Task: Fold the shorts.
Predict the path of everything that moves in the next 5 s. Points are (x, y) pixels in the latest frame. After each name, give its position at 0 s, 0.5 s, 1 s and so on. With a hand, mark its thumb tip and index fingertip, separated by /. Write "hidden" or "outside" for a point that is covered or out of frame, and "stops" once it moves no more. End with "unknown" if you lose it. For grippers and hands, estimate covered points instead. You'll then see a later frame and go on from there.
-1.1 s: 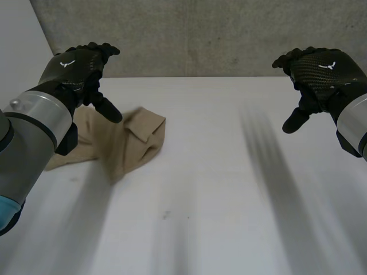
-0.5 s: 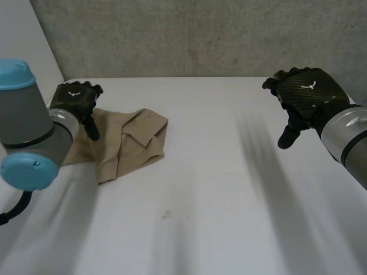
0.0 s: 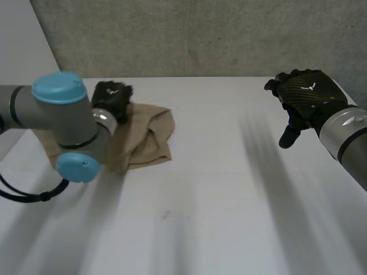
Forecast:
tan shorts: (107, 139) (179, 177) (179, 177) (179, 177) (178, 175) (172, 153) (173, 103) (212, 146) (212, 146) (215, 142) (225, 128)
left black-gloved robot hand: (123, 120)/(130, 100) (174, 159)/(182, 107) (116, 187)/(122, 151) (112, 161)/(117, 146) (123, 163)/(129, 125) (137, 138)/(144, 119) (216, 96)/(237, 55) (189, 127)/(212, 79) (140, 130)/(147, 98) (151, 132)/(156, 120) (162, 131)/(167, 116)
right black-gloved robot hand: (283, 145)/(266, 88) (286, 139)/(269, 81) (260, 174)/(232, 121) (246, 189)/(218, 138) (243, 184)/(220, 132) (254, 176)/(233, 124) (303, 127)/(295, 72) (288, 125)/(282, 73) (235, 128)/(233, 90) (234, 118)/(232, 105) (263, 85)/(256, 71)

